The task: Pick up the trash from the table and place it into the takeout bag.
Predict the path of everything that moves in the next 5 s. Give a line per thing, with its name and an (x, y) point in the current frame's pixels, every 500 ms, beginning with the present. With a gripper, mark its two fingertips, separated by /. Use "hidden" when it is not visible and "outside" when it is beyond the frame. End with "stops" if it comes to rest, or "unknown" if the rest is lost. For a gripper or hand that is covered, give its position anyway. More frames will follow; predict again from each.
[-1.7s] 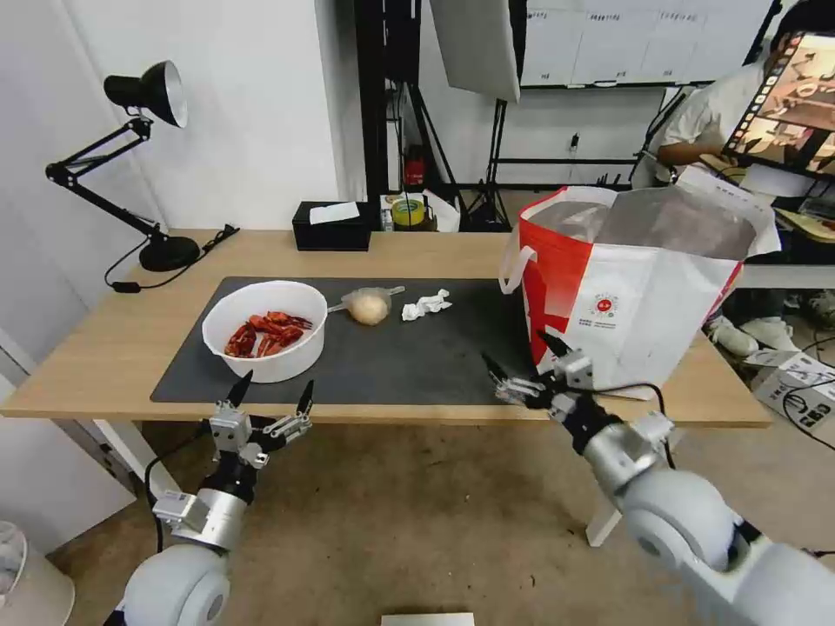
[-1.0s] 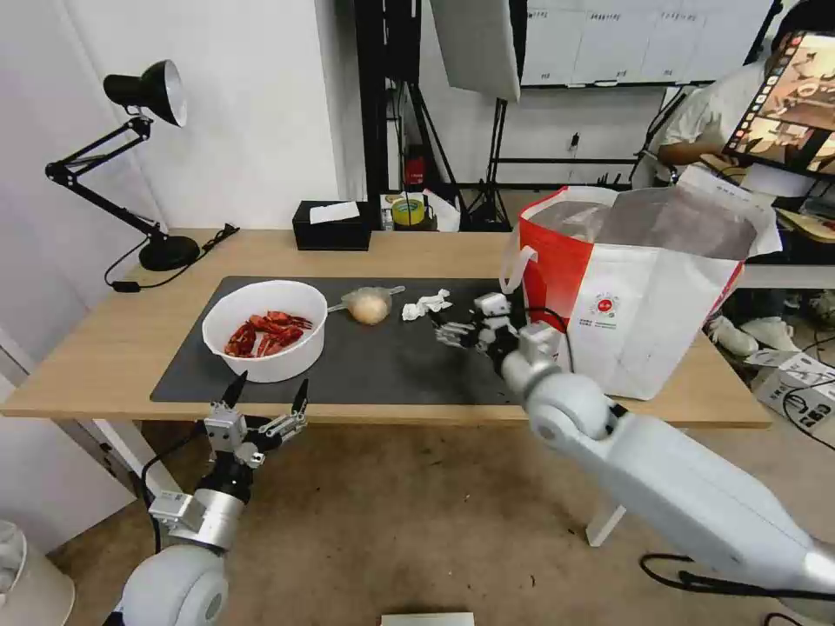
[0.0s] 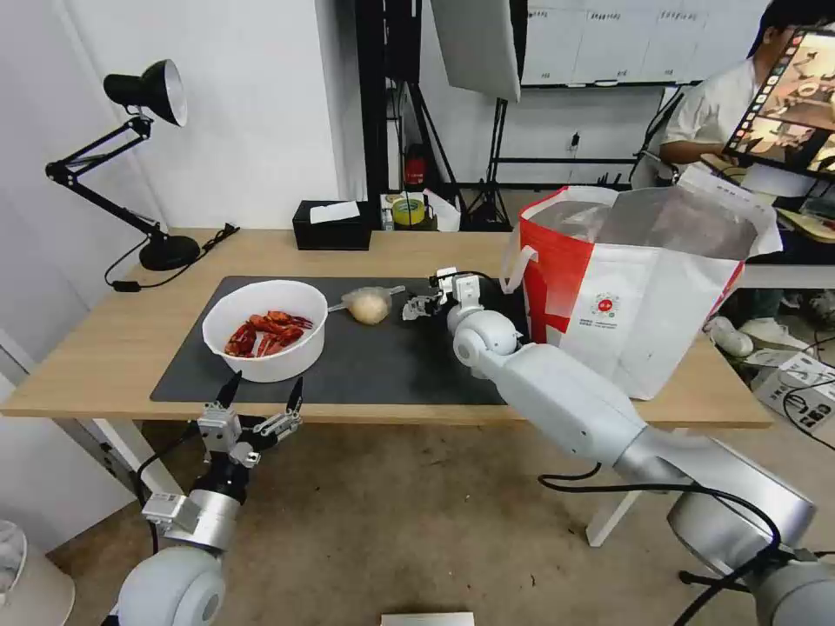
crumpled white tissue: (427, 305) (427, 305) (427, 305) (427, 305) (426, 303) (432, 293) (435, 286) (478, 243) (530, 190) (584, 154) (633, 176)
robot's left gripper: (241, 374)/(301, 379) (242, 374)/(302, 379) (243, 376)/(302, 380) (239, 376)/(299, 380) (237, 377)/(298, 380) (240, 377)/(300, 381) (244, 376)/(303, 380) (244, 376)/(304, 380) (250, 377)/(310, 381) (258, 378)/(318, 383) (263, 378)/(323, 384)
robot's right gripper: (455, 287)/(413, 295) (448, 295)/(407, 304) (445, 295)/(405, 304) (438, 292)/(397, 300) (436, 296)/(406, 302) (431, 302)/(425, 303) (431, 301)/(431, 301) (429, 289)/(428, 289) (466, 225)/(466, 225) (582, 167)/(582, 167) (624, 189)/(610, 189)

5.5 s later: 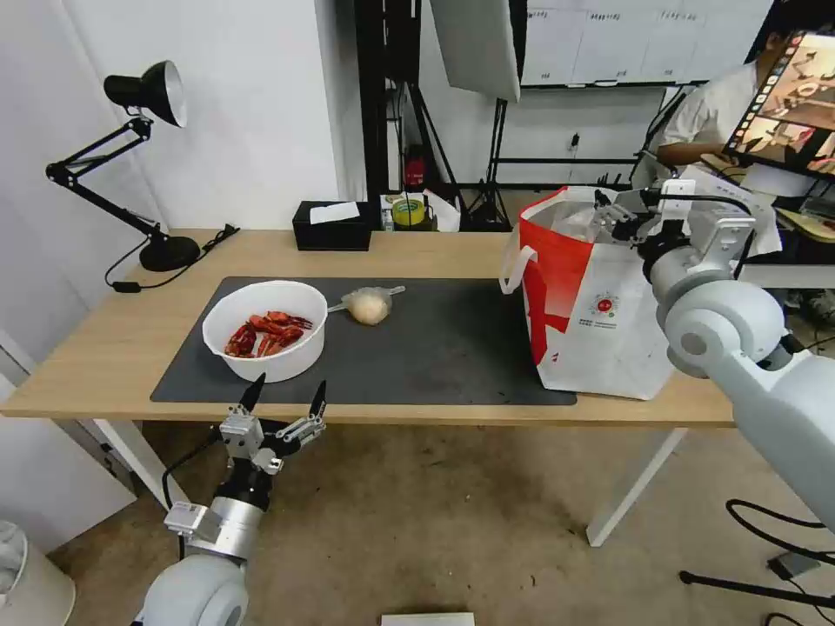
robot's left gripper: (265, 376)/(324, 382) (261, 372)/(320, 377) (258, 371)/(318, 377) (253, 374)/(314, 379) (256, 381)/(316, 386) (255, 386)/(314, 391) (254, 388)/(313, 393) (254, 384)/(315, 391) (250, 381)/(311, 387) stops
robot's right gripper: (647, 194)/(597, 195) (625, 192)/(562, 196) (590, 256)/(529, 275) (595, 346)/(534, 362) (605, 404)/(547, 414) (604, 415)/(547, 423) (595, 411)/(539, 421) (561, 353)/(505, 371) (505, 314)/(453, 339) (448, 258)/(399, 282) (401, 254)/(356, 270)

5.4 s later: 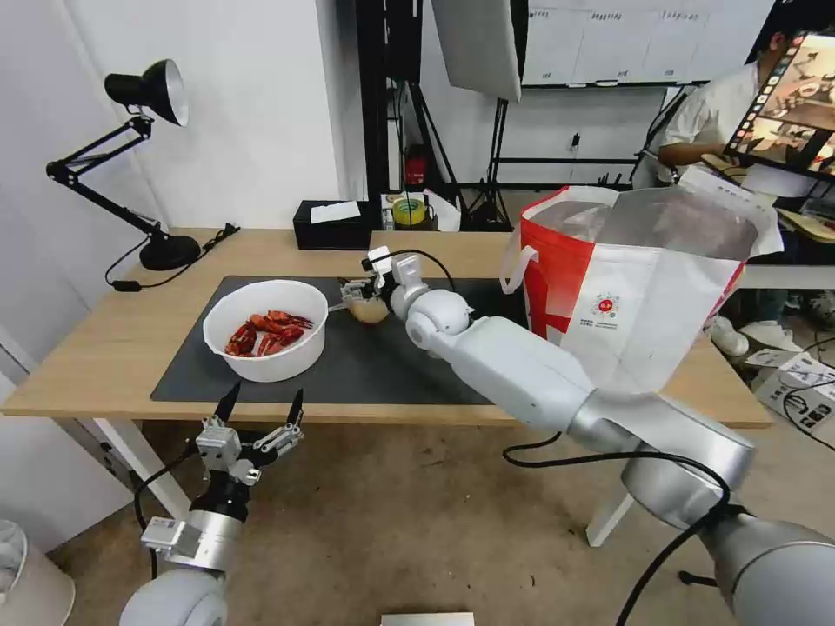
plastic cup with straw: (368, 305) (367, 305) (365, 305) (367, 302) (376, 298) (391, 289) (423, 263) (475, 218) (546, 185) (642, 163) (670, 162)
robot's left gripper: (240, 386)/(301, 391) (241, 386)/(302, 391) (239, 387)/(301, 391) (241, 389)/(302, 393) (246, 390)/(307, 394) (252, 392)/(312, 397) (256, 396)/(316, 401) (264, 400)/(325, 406) (271, 404)/(332, 411) (281, 406)/(341, 413) (280, 404)/(341, 412)
robot's right gripper: (382, 262)/(341, 280) (378, 287)/(340, 305) (380, 296)/(343, 316) (382, 302)/(353, 318) (381, 302)/(374, 306) (400, 290)/(396, 292) (422, 273)/(418, 275) (482, 212)/(477, 214) (545, 187)/(540, 189) (655, 165)/(648, 165) (670, 176)/(662, 176)

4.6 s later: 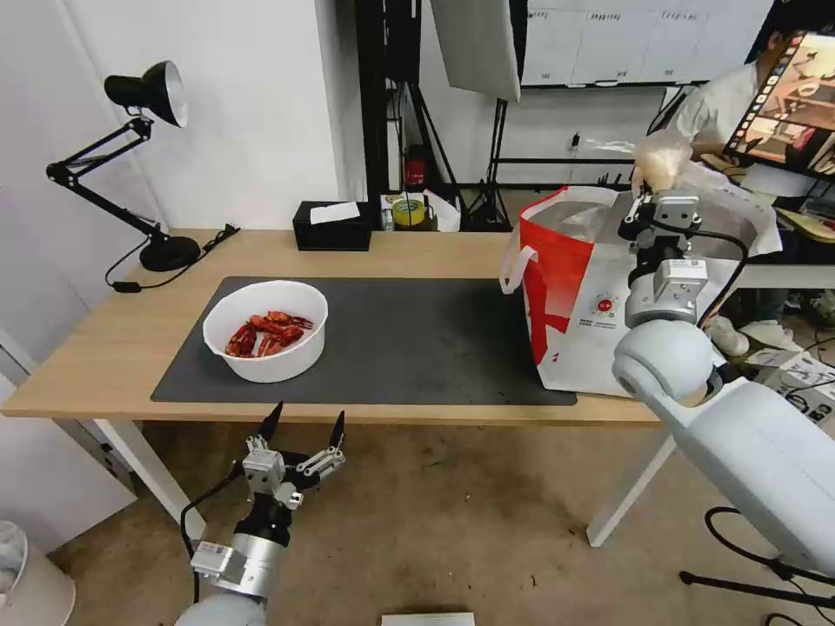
plastic cup with straw: (661, 159) (672, 163) (681, 166) hidden hidden hidden hidden hidden hidden hidden hidden
robot's left gripper: (282, 406)/(343, 413) (280, 403)/(340, 411) (284, 404)/(344, 412) (284, 405)/(344, 412) (286, 405)/(346, 413) (286, 403)/(346, 411) (282, 401)/(342, 408) (278, 401)/(339, 409) (276, 403)/(337, 411) (276, 404)/(337, 411) (262, 389)/(324, 396)
robot's right gripper: (662, 167)/(655, 167) (674, 176)/(659, 176) (701, 176)/(637, 176) (707, 178)/(627, 178) (648, 177)/(574, 183) (585, 230)/(520, 249) (560, 311)/(500, 334) (583, 375)/(522, 390) (607, 405)/(542, 412) (619, 425)/(552, 427) (618, 428)/(551, 430)

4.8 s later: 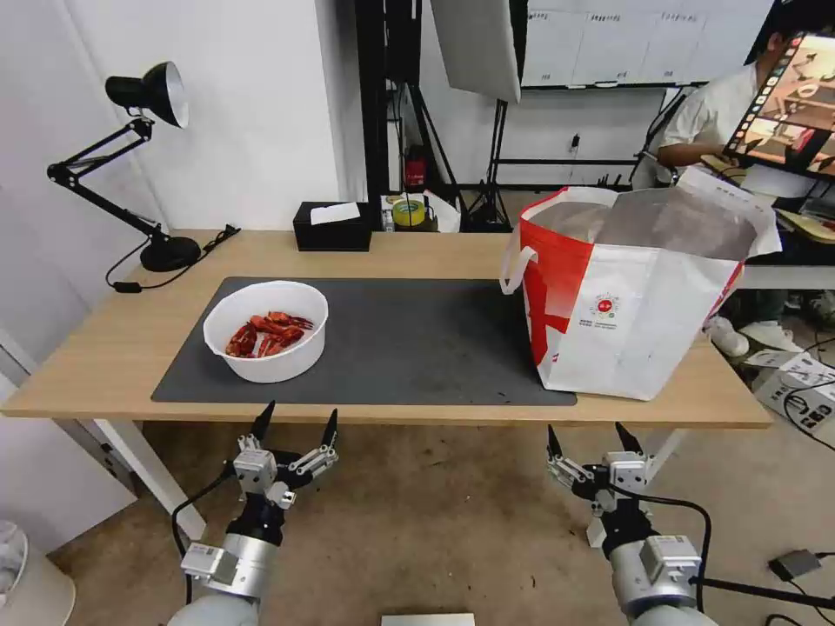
white bowl of crayfish shells: (266, 330) (266, 330) (266, 330) (266, 330) (266, 330) (266, 330) (278, 319) (337, 263) (395, 207) (470, 164) (569, 140)
robot's left gripper: (274, 404)/(335, 411) (232, 358)/(296, 361) (206, 324)/(267, 322) (188, 308)/(242, 302) (187, 338)/(238, 323) (191, 348)/(239, 331) (210, 342)/(233, 333) (235, 327)/(235, 327) (300, 245)/(300, 245) (418, 140)/(418, 140) (505, 134)/(506, 134)

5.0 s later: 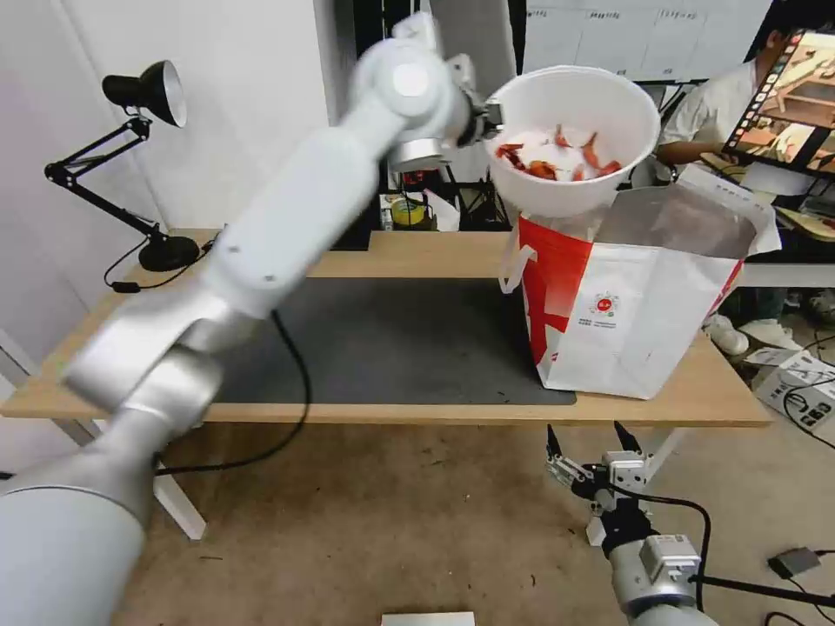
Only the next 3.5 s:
white bowl of crayfish shells: (569, 140) (618, 145) (623, 197) hidden hidden hidden hidden hidden
robot's left gripper: (505, 134)/(506, 134) (546, 131)/(547, 131) (558, 163)/(558, 163) (550, 200)/(583, 203) (473, 196)/(532, 204) (377, 215)/(432, 229) (278, 283)/(334, 297) (193, 361)/(255, 365)

